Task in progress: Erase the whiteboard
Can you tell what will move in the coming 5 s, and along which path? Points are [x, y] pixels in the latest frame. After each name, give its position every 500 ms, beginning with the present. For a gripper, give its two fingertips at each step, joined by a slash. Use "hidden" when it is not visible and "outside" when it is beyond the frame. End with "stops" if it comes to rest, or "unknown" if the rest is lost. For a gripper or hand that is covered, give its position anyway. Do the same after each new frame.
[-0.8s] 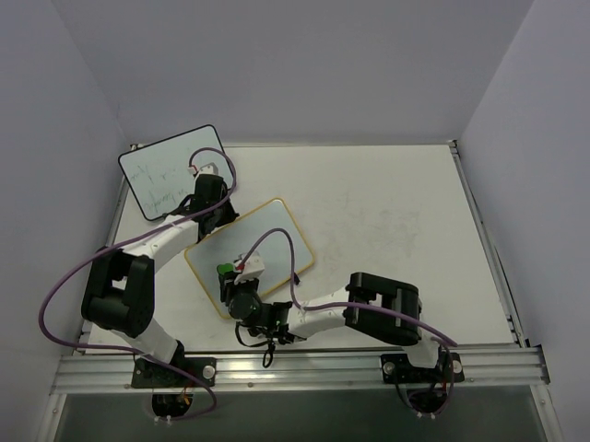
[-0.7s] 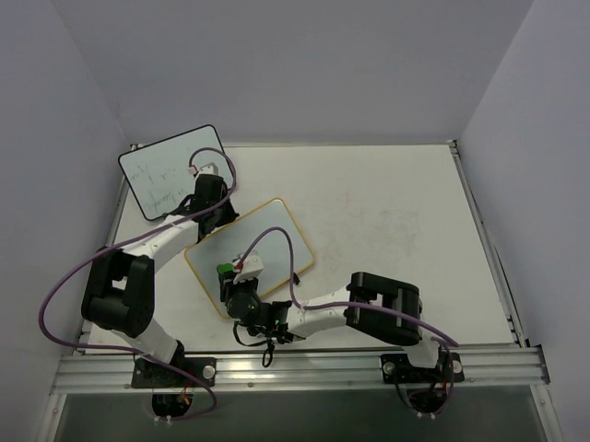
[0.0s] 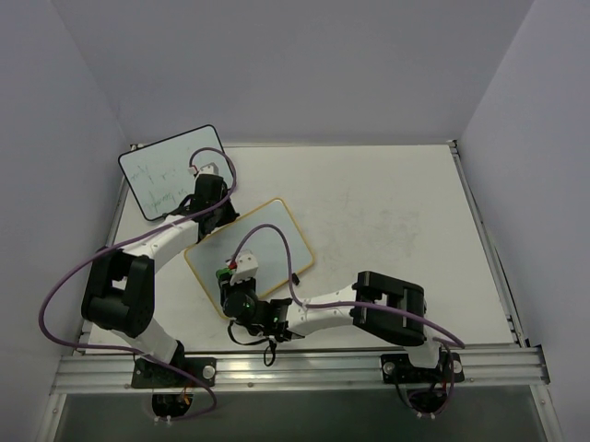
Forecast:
green eraser: [224, 278] [222, 286] [225, 289] [229, 287] [231, 282] [248, 266] [250, 262] [240, 276] [228, 287] [227, 288] [236, 280]
robot's right gripper: [222, 283]/[228, 281] [221, 291]/[227, 289] [225, 293]/[231, 291] [226, 289]/[232, 287] [229, 283]/[235, 282] [249, 263]/[256, 263] [249, 262]/[256, 262] [238, 278]/[245, 277] [225, 291]/[231, 288] [224, 290]/[230, 288] [233, 282]/[239, 280]

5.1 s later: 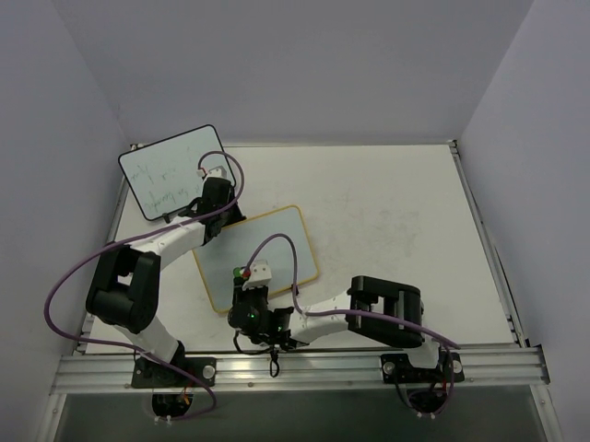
green eraser: [239, 277] [248, 272] [263, 270] [275, 269] [284, 268] [290, 266] [324, 223] hidden [354, 203] stops
robot's left gripper: [242, 217]/[242, 217] [241, 217]/[241, 217] [241, 217]/[241, 217] [241, 218]/[241, 218] [241, 211]/[242, 211] [240, 202]/[240, 202] [238, 191]/[239, 190] [231, 184]/[233, 184] [227, 188]/[229, 188] [227, 191]/[229, 191] [204, 193]/[221, 189]
robot's right gripper: [238, 277]/[244, 276] [247, 273]/[253, 272] [261, 270]/[267, 270] [277, 270]/[283, 269] [284, 269]/[291, 269] [290, 266]/[296, 266] [321, 224]/[327, 225] [362, 187]/[367, 190] [361, 197]/[376, 203] [356, 188]/[383, 198] [366, 159]/[397, 171]

